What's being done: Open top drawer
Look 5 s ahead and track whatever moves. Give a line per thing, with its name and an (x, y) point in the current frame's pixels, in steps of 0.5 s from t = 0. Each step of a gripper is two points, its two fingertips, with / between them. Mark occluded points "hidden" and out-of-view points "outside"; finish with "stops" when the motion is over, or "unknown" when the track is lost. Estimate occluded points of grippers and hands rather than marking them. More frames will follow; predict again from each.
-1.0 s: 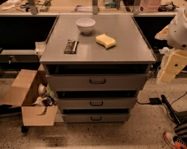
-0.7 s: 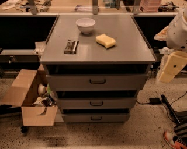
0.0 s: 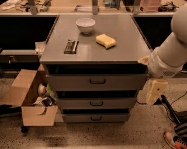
grey drawer with black handle: (97, 79) (97, 79) (97, 79) (97, 79) (97, 79) (97, 79) (97, 81) (98, 85) (98, 88) stops
robot gripper with yellow fingers: (138, 61)/(149, 104) (130, 74)/(142, 111) (123, 76)/(133, 109) (121, 74)/(128, 105) (119, 72)/(124, 102) (118, 72)/(122, 100) (118, 74)/(120, 95) (118, 82)/(119, 91) (119, 89)/(121, 97) (118, 88)/(120, 97) (117, 85)/(120, 99)

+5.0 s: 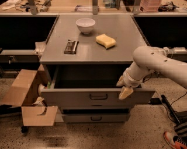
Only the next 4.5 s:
grey drawer with black handle: (98, 88) (98, 88) (98, 88) (98, 88) (98, 90) (99, 97) stops
robot gripper with yellow fingers: (117, 85)/(120, 99) (117, 78)/(125, 106) (117, 79)/(127, 110) (118, 85)/(128, 115) (121, 91)/(127, 115) (125, 104)/(127, 113) (127, 107)/(129, 114) (127, 105)/(129, 113) (127, 105)/(130, 115) (125, 95)/(135, 123)

